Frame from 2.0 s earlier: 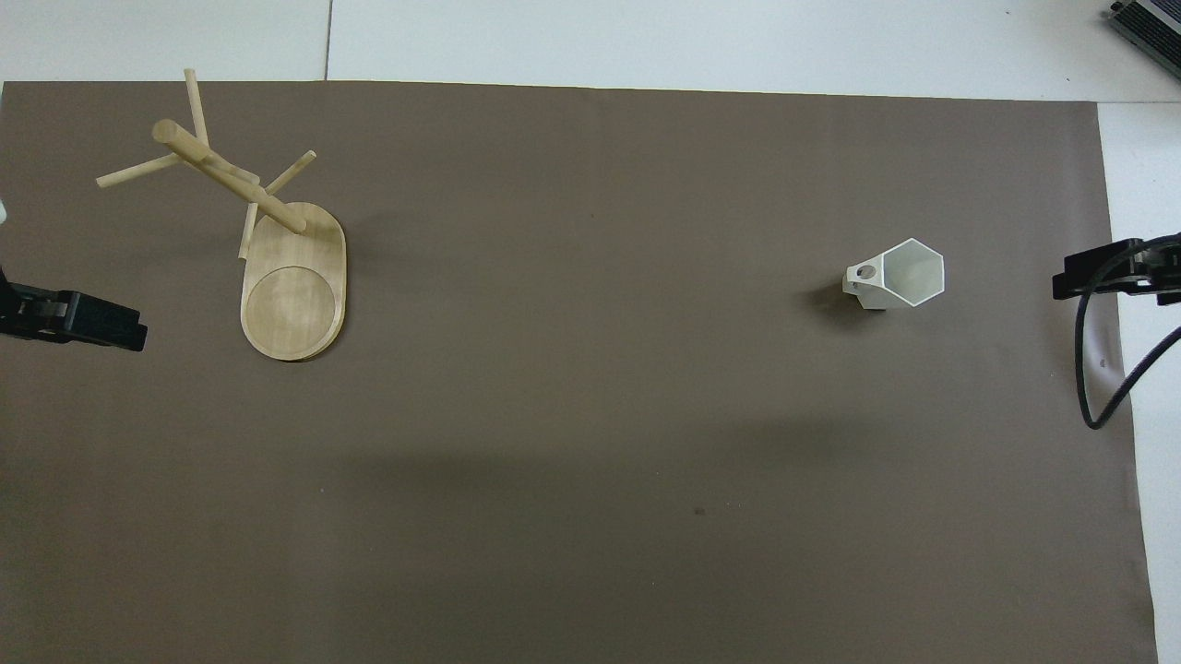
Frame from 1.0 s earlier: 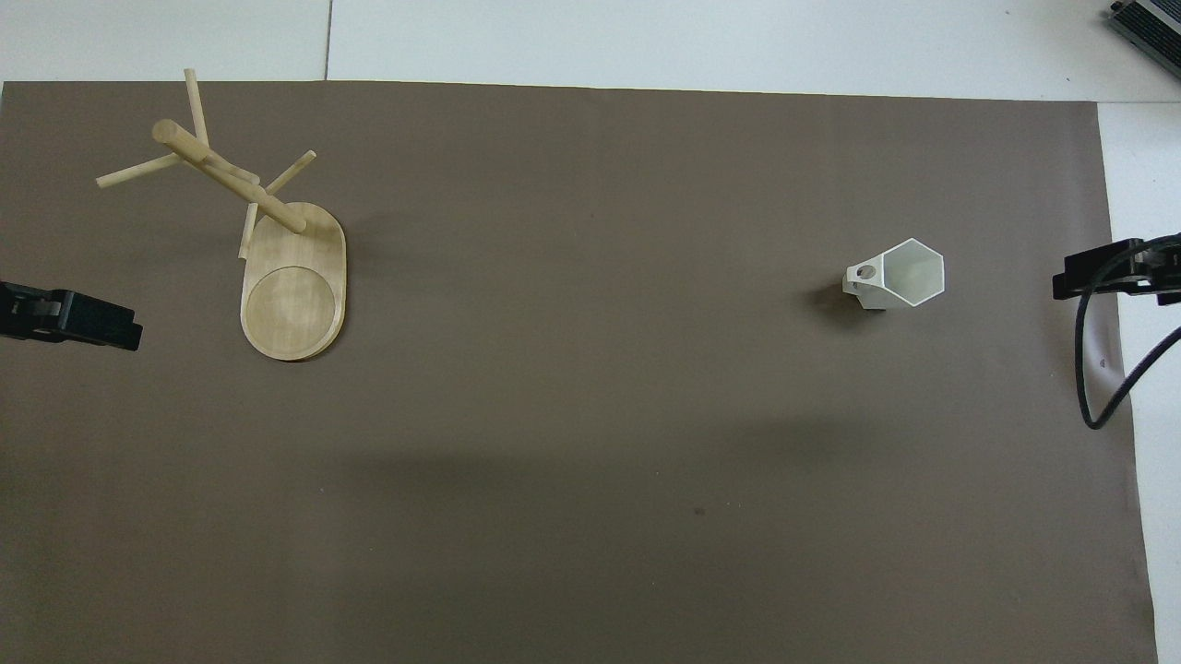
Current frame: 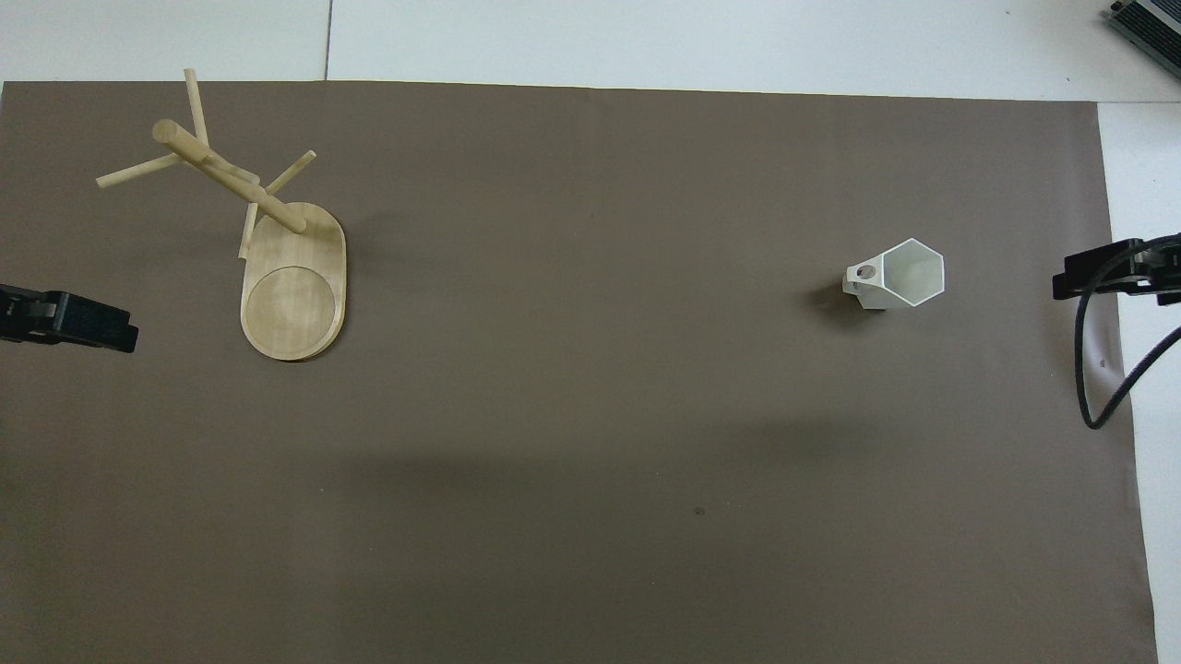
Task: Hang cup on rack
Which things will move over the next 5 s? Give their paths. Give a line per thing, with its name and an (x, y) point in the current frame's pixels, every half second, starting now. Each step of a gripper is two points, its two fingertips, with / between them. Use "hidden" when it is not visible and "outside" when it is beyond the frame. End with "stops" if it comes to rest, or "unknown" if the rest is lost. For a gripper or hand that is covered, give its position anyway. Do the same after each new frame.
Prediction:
robot's right gripper: (1159, 293)/(1061, 288) (1158, 293)/(1061, 288) (1158, 293)/(1061, 288) (1159, 293)/(1062, 288) (1130, 275)/(1037, 271) (1067, 284)/(984, 281) (1019, 271)/(944, 269) (993, 269)/(923, 268) (973, 272)/(906, 270) (961, 275)/(908, 273) (932, 273)/(929, 273)

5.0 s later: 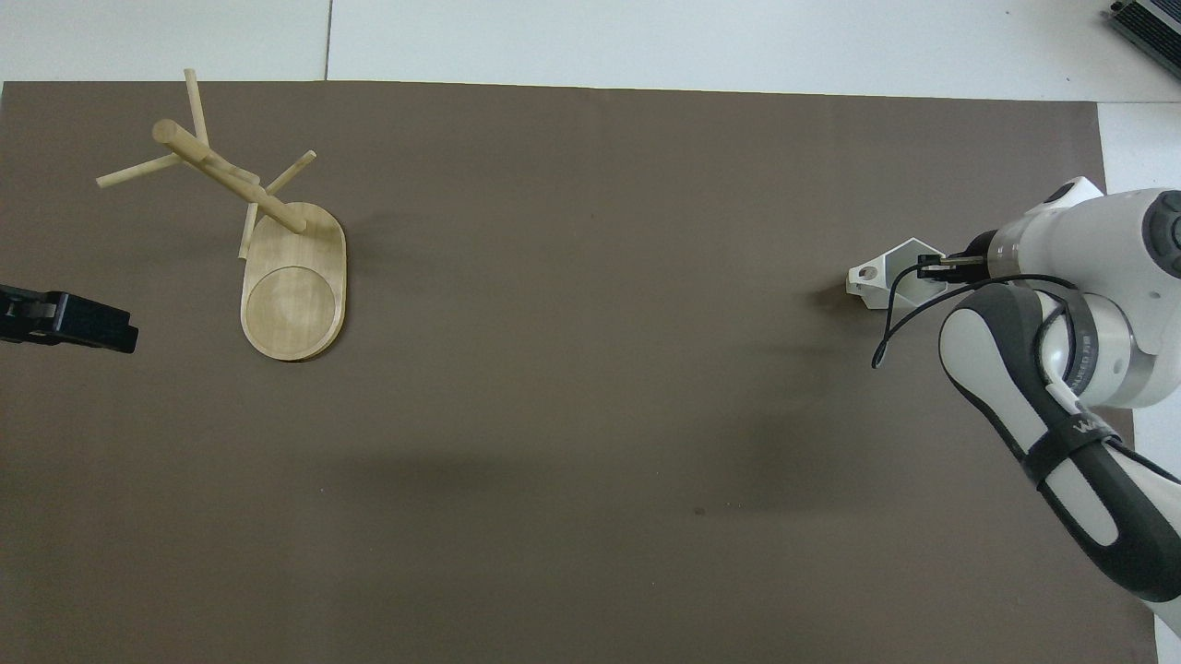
white hexagonal cup: (899, 275) (898, 278) (891, 275) (860, 285) (823, 291) (665, 311) (603, 321) (569, 304) (537, 293) (508, 300) (506, 306)
robot's left gripper: (94, 338)/outside (94, 338)/outside (94, 338)/outside (97, 351)/outside (99, 356)/outside (140, 342)/(23, 355) (225, 285)/(136, 350) (281, 247)/(233, 346) (325, 247)/(311, 356) (358, 248)/(365, 349) (386, 273)/(393, 369)
robot's right gripper: (932, 273)/(929, 273) (935, 280)/(933, 280) (942, 270)/(939, 270) (901, 286)/(899, 285) (800, 305)/(797, 304) (713, 320)/(710, 319) (655, 329)/(652, 328) (621, 318)/(618, 316) (592, 313)/(590, 311) (567, 317)/(564, 315) (567, 317)/(564, 316)

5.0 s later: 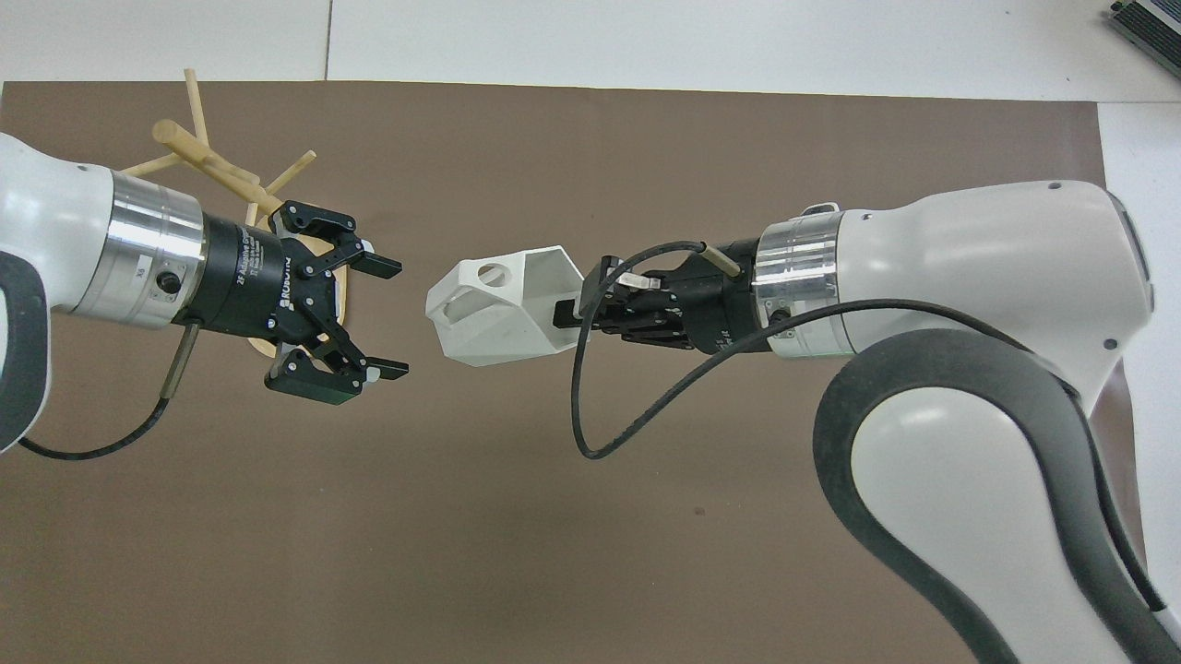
white hexagonal cup: (506, 306) (507, 308) (507, 308) (508, 309) (511, 315) (500, 317) (463, 298) (416, 268) (354, 241) (345, 230) (325, 211)
robot's left gripper: (387, 274)/(394, 371) (431, 283)/(440, 381) (454, 288)/(465, 386) (476, 291)/(490, 387) (480, 302)/(491, 374) (469, 304)/(480, 377) (423, 291)/(441, 358) (374, 268)/(402, 326) (295, 251)/(338, 293) (282, 236)/(328, 272) (260, 225)/(308, 258)
robot's right gripper: (567, 317)/(564, 316) (567, 319)/(565, 317) (567, 319)/(565, 318) (573, 319)/(571, 317) (570, 325)/(567, 323) (561, 327)/(558, 326) (560, 321)/(541, 312) (595, 330)/(530, 298) (615, 326)/(546, 301) (682, 299)/(607, 296) (801, 261)/(723, 271)

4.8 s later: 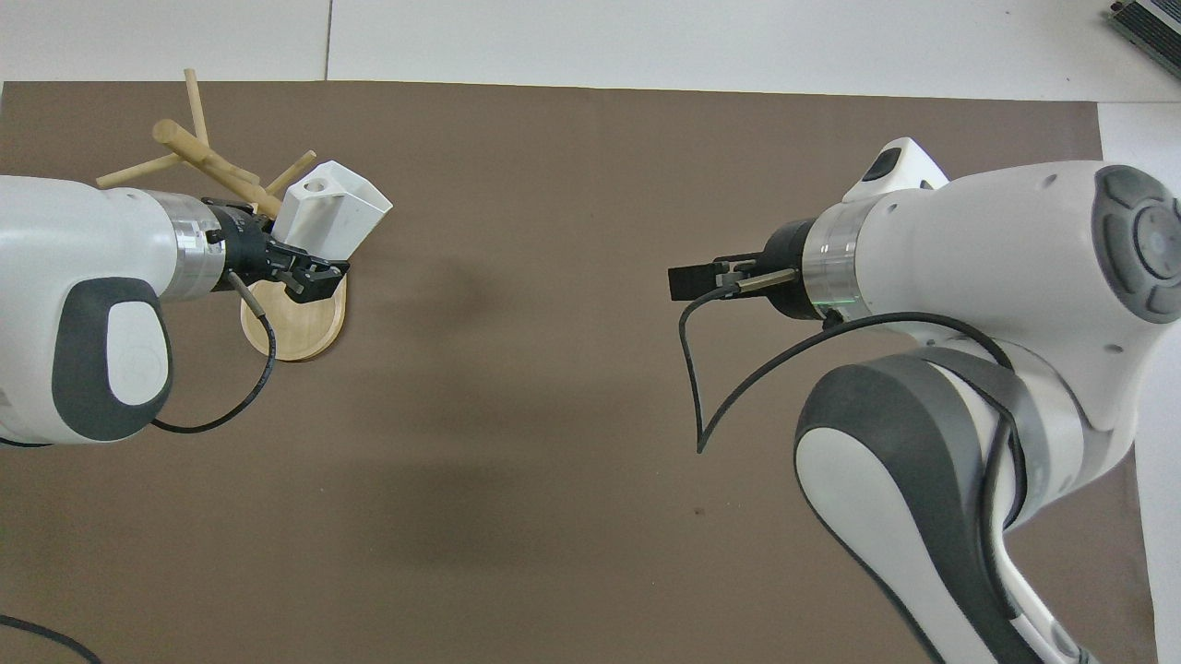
white hexagonal cup: (332, 212) (312, 208) (307, 206) (285, 201) (274, 198) (257, 191) (248, 182) stops
robot's left gripper: (274, 228)/(321, 262) (256, 224)/(304, 257) (250, 223)/(298, 256) (224, 219)/(275, 251) (206, 218)/(258, 246) (203, 218)/(259, 237) (198, 213)/(254, 229) (199, 211)/(255, 224) (211, 213)/(265, 223) stops
robot's right gripper: (759, 270)/(681, 280) (883, 248)/(803, 261) (976, 260)/(891, 270) (1028, 272)/(940, 277) (1110, 293)/(1017, 288) (1162, 306)/(1062, 297) stops

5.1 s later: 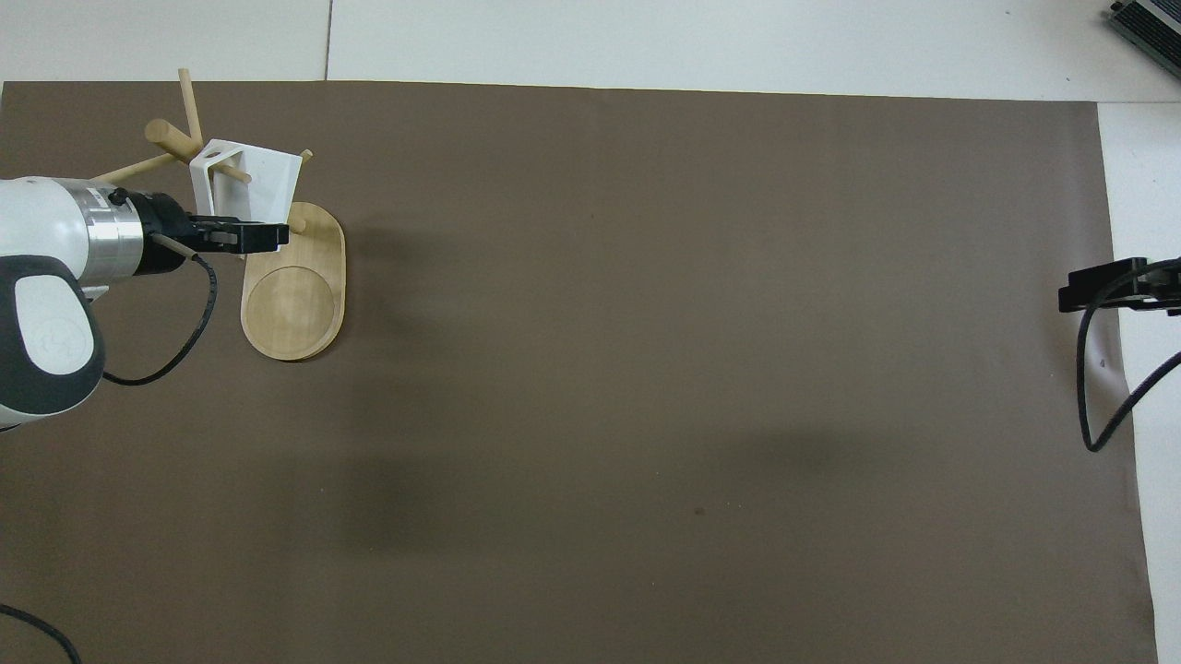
robot's left gripper: (207, 220)/(260, 227) (209, 223)/(262, 229) (190, 228)/(260, 235) (190, 241)/(260, 256) (131, 258)/(195, 305) (122, 248)/(158, 332) (143, 267)/(124, 363) (155, 264)/(95, 351) (135, 270)/(38, 324) (86, 309)/outside (72, 346)/outside

